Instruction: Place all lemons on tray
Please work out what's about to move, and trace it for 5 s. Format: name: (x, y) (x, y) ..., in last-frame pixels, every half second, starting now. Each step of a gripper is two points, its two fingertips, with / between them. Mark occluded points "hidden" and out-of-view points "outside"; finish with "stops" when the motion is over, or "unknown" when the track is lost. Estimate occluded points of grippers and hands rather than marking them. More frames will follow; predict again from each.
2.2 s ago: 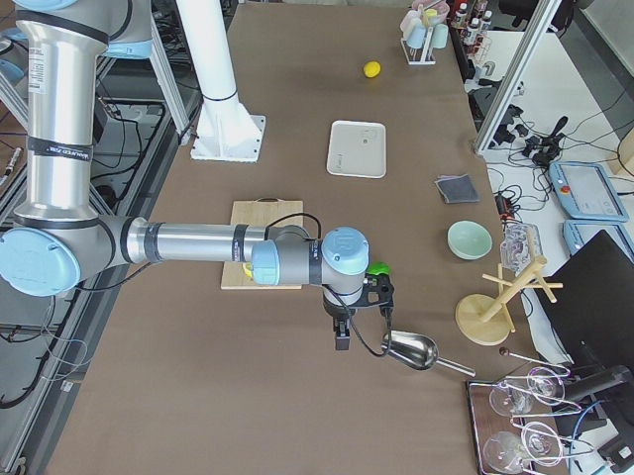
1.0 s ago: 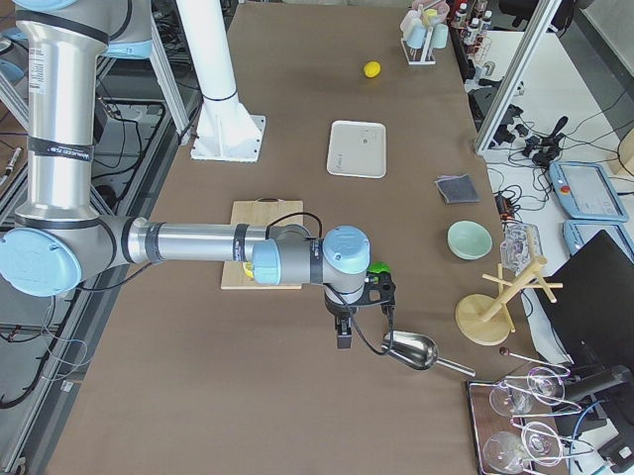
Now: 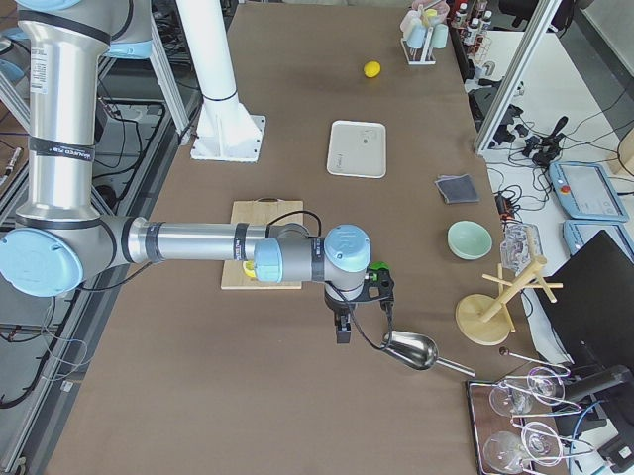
green lemon: (377, 271) (377, 271) hidden hidden hidden hidden hidden hidden (377, 271) (379, 268) (383, 258)
robot's left gripper: outside outside outside outside outside outside outside outside/(385, 7) (384, 17)/(384, 24) (383, 22)/(383, 29) (381, 29)/(380, 36)
robot's right gripper: (338, 302)/(341, 336) (341, 300)/(344, 334) (344, 292)/(348, 326) (355, 281)/(360, 315) (362, 274)/(370, 306) (374, 264)/(386, 293) (380, 259)/(392, 286) (376, 256)/(386, 282) (375, 257)/(385, 281) (370, 258)/(380, 282) (373, 257)/(379, 272)

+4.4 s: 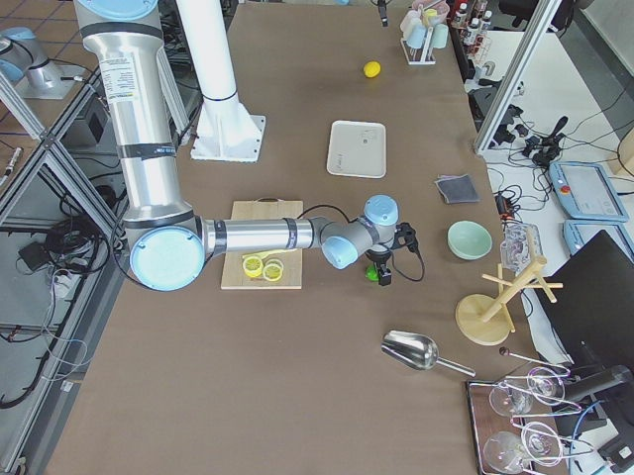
green lemon: (377, 271) (382, 261) (386, 251) (390, 240) (393, 229) (395, 219) (396, 213) (396, 212) (395, 211) (387, 198) (374, 179)
robot's left gripper: (383, 21)/(383, 28) (381, 27)/(381, 34) (381, 30)/(381, 38) (381, 39)/(379, 47) (379, 46)/(381, 53) (374, 55)/(380, 62) (366, 58)/(373, 66) (366, 61)/(372, 68) (365, 66)/(372, 73) stops
robot's right gripper: (372, 258)/(381, 282) (371, 257)/(379, 275) (379, 250)/(385, 265) (387, 230)/(393, 245) (392, 213)/(396, 229) (394, 207)/(398, 223) (395, 207)/(399, 222) (395, 207)/(399, 223) (396, 207)/(400, 223) (387, 192)/(390, 207) (371, 169)/(372, 183)

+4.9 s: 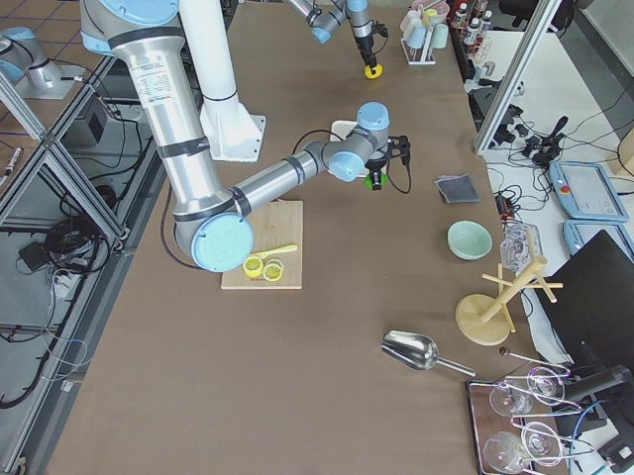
yellow lemon: (373, 71) (372, 85) (371, 100) (369, 110) hidden hidden (351, 131) stops
green lemon: (375, 181) (371, 171) (366, 161) (362, 154) stops
robot's left gripper: (367, 70)/(372, 76) (377, 71)/(383, 75) (370, 101)/(376, 106) (358, 115)/(363, 120) (348, 124)/(353, 129) (346, 130)/(350, 136) (355, 112)/(361, 120) (370, 80)/(372, 90) (385, 39)/(385, 51) (383, 15)/(380, 27) outside
robot's right gripper: (374, 174)/(375, 188) (362, 154)/(362, 167) (359, 149)/(359, 161) (362, 148)/(362, 160) (362, 144)/(361, 161) (381, 128)/(379, 149) (393, 136)/(392, 158) (387, 184)/(390, 210) (380, 235)/(380, 262) (368, 281)/(372, 312) (354, 306)/(358, 341)

